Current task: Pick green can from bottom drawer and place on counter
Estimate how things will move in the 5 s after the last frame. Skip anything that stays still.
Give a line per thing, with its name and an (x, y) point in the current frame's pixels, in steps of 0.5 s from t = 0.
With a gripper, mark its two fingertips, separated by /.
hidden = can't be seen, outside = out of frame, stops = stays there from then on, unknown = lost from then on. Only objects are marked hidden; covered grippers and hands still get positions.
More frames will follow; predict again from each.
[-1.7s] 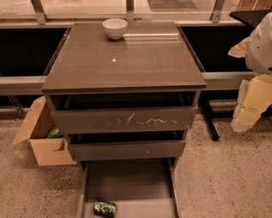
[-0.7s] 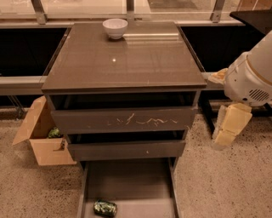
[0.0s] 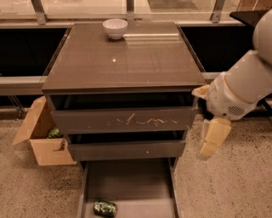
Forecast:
gripper with yellow fingers: (193, 92)/(202, 158) (171, 114)/(178, 174) (160, 125)/(167, 182) (154, 131)/(160, 185) (147, 138)/(153, 189) (139, 145)/(144, 193) (131, 151)/(136, 196) (126, 154)/(130, 198) (122, 159)/(125, 201) (116, 166)/(118, 206) (110, 173)/(110, 212)

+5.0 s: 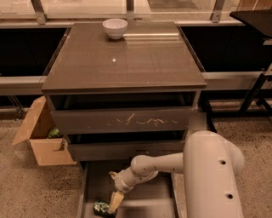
green can: (105, 209) (105, 209) (105, 209) (105, 209) (105, 209) (105, 208) (105, 207) (105, 206) (108, 203) (113, 199) (116, 197)
gripper with yellow fingers: (110, 173)/(110, 212) (107, 177)/(107, 215) (105, 181)/(104, 216) (103, 184)/(102, 216) (103, 185)/(102, 216) (102, 189)/(101, 216) (100, 198)/(99, 215) (100, 199)/(101, 214) (103, 195)/(103, 211) (108, 191)/(109, 208) (112, 189)/(113, 207)

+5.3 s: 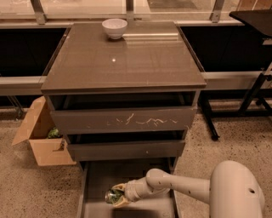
green can: (117, 196) (123, 191) (127, 186) (130, 184) (137, 178) (144, 170) (147, 164) (158, 141) (163, 131) (168, 118) (172, 100)
gripper with yellow fingers: (112, 188)/(114, 206) (118, 183)/(120, 201) (123, 177)/(124, 196) (125, 175)/(126, 195) (132, 168)/(133, 190) (139, 159)/(140, 182) (142, 153)/(144, 176) (150, 131)/(156, 153) (154, 120)/(161, 143) (157, 107)/(165, 131) (161, 88)/(170, 113)

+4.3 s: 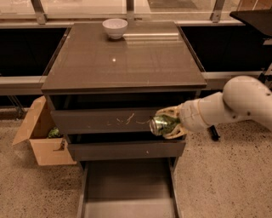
green can: (166, 124) (170, 106) (175, 88) (176, 72) (170, 61) (161, 54) (155, 52) (151, 53) (150, 56) (149, 57) (150, 58)
gripper with yellow fingers: (156, 113)/(164, 137) (160, 94)/(168, 119) (163, 76)/(173, 101) (163, 60)/(174, 85) (158, 50)/(168, 75) (152, 44)/(160, 68) (147, 41)/(153, 64) (143, 42)/(149, 65) (141, 46)/(147, 67) (141, 47)/(146, 67) (142, 48)/(147, 69)

